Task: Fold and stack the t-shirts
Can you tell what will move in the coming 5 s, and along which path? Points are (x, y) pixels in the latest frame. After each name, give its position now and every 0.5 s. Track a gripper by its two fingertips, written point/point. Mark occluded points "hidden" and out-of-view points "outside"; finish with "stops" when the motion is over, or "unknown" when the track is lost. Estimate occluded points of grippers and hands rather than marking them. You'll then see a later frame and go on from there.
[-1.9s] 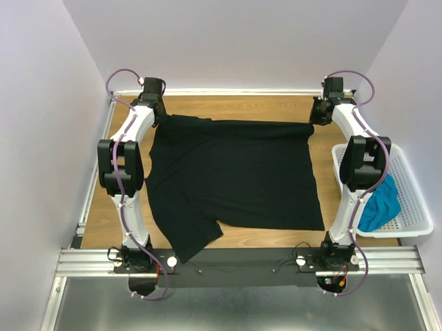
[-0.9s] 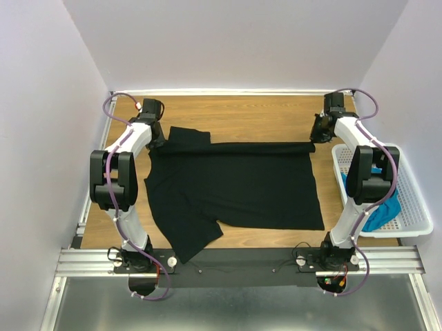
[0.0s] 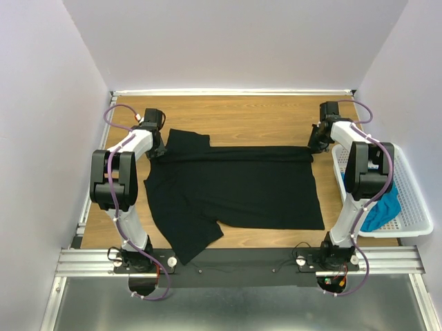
robot's left gripper: (157, 157)/(157, 157) (147, 168)/(157, 164) (142, 165)/(160, 157) (150, 131)/(166, 126) (157, 136)/(171, 131) (161, 136)/(171, 133) (167, 135)/(171, 133) (172, 134)/(172, 134) (168, 136)/(168, 136) (165, 157)/(165, 157) (169, 168)/(169, 168)
robot's right gripper: (311, 153)/(311, 153) (310, 159)/(313, 161) (278, 146)/(290, 149) (231, 137)/(239, 139) (206, 137)/(214, 140) (202, 139)/(205, 140) (204, 140)/(204, 140) (204, 140)/(204, 140) (208, 145)/(208, 145) (207, 154)/(207, 154) (211, 170)/(211, 170)

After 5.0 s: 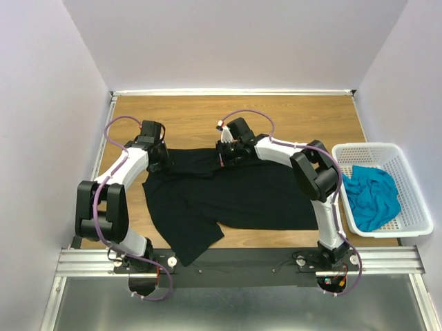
robot's left gripper: (169, 169)/(169, 169) (172, 181)/(172, 181) (173, 194)/(176, 193) (168, 187)/(181, 183) (163, 161)/(172, 156) (150, 160)/(158, 155) (150, 160)/(157, 155) stops
robot's right gripper: (211, 170)/(211, 170) (212, 173)/(212, 173) (213, 184)/(217, 183) (221, 173)/(227, 170) (267, 145)/(275, 146) (254, 146)/(262, 147) (230, 149)/(238, 148) (230, 159)/(237, 158) (235, 175)/(242, 173) (237, 154)/(244, 152) (236, 155)/(242, 153)

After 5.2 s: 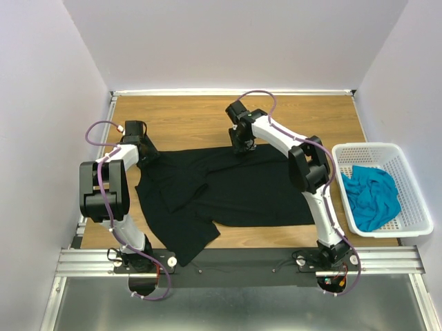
black t-shirt: (222, 191) (222, 191) (221, 191) (220, 191) (221, 191) (222, 185) (224, 171) (226, 166) stops
robot's left gripper: (148, 163)/(157, 157) (148, 163)/(156, 157) (148, 163)/(156, 157) (138, 159)/(152, 151) (143, 165)/(149, 161) (143, 160)/(148, 156) (146, 141)/(151, 137) (129, 137)/(145, 123) (144, 186)/(161, 176) (152, 194)/(164, 188) (156, 192)/(162, 189)
robot's right gripper: (237, 156)/(244, 155) (244, 163)/(250, 162) (255, 181)/(260, 180) (272, 151)/(279, 152) (277, 146)/(284, 148) (287, 145)/(293, 148) (287, 129)/(292, 132) (288, 129)/(302, 136) (291, 161)/(308, 166) (293, 171)/(310, 176) (295, 174)/(313, 178)

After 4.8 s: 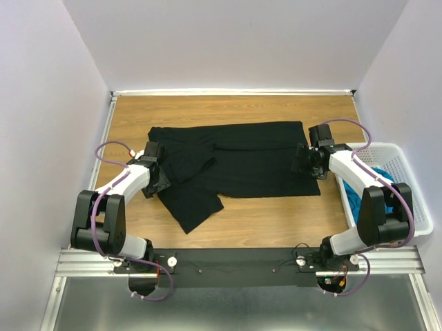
robot's left gripper: (153, 195)/(164, 189) (160, 189)/(160, 189) (159, 190)/(159, 190) (159, 191)/(159, 191) (151, 189)/(151, 189) stops
robot's right gripper: (294, 172)/(312, 177) (299, 177)/(317, 183) (306, 187)/(319, 193) (310, 191)/(320, 197) (308, 189)/(318, 195) (307, 191)/(316, 197) (305, 191)/(315, 197) (305, 185)/(321, 195) (290, 184)/(307, 195) (285, 183)/(302, 192) (294, 188)/(307, 194)

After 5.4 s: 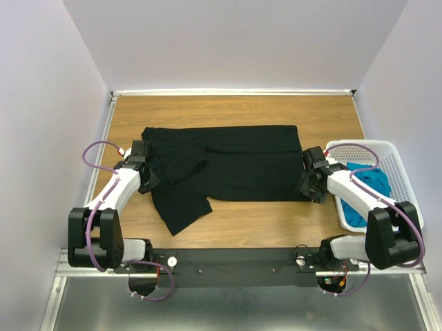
black t-shirt: (220, 168) (220, 168) (220, 168) (218, 166) (215, 159) (215, 154) stops
robot's left gripper: (152, 188)/(152, 188) (152, 188)/(152, 188) (152, 188)/(152, 188) (151, 188)/(151, 188) (144, 175)/(144, 175) (144, 161)/(144, 161) (146, 157)/(146, 157) (147, 155)/(147, 155) (142, 155)/(149, 150) (136, 155)/(154, 143) (154, 189)/(168, 181)
robot's right gripper: (301, 194)/(314, 200) (300, 194)/(312, 201) (305, 193)/(305, 193) (307, 188)/(307, 188) (303, 165)/(303, 165) (299, 153)/(299, 153) (298, 158)/(298, 158) (296, 160)/(296, 160) (293, 157)/(299, 158) (252, 143)/(268, 143) (211, 173)/(221, 173)

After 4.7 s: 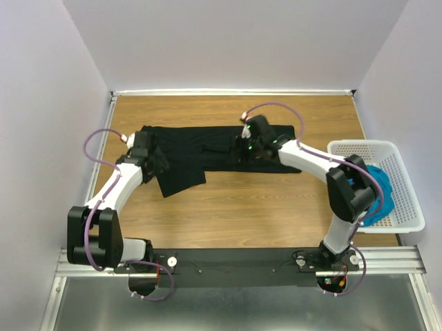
black t-shirt: (215, 152) (215, 152) (215, 152) (215, 152) (219, 149) (220, 148) (220, 148) (220, 148) (220, 148) (222, 149) (225, 150)
robot's left gripper: (147, 178)/(164, 168) (157, 191)/(169, 184) (161, 192)/(170, 187) (166, 187)/(166, 187) (168, 151)/(168, 151) (172, 129)/(172, 129) (170, 126)/(170, 126) (162, 125)/(179, 119) (148, 147)/(155, 143) (135, 171)/(139, 166) (126, 173)/(137, 160)
robot's right gripper: (227, 160)/(240, 160) (205, 179)/(213, 179) (200, 180)/(205, 180) (203, 180)/(203, 180) (200, 161)/(200, 161) (205, 135)/(205, 135) (206, 142)/(206, 142) (216, 141)/(228, 141) (263, 155)/(277, 157) (278, 161)/(290, 166) (281, 155)/(295, 159)

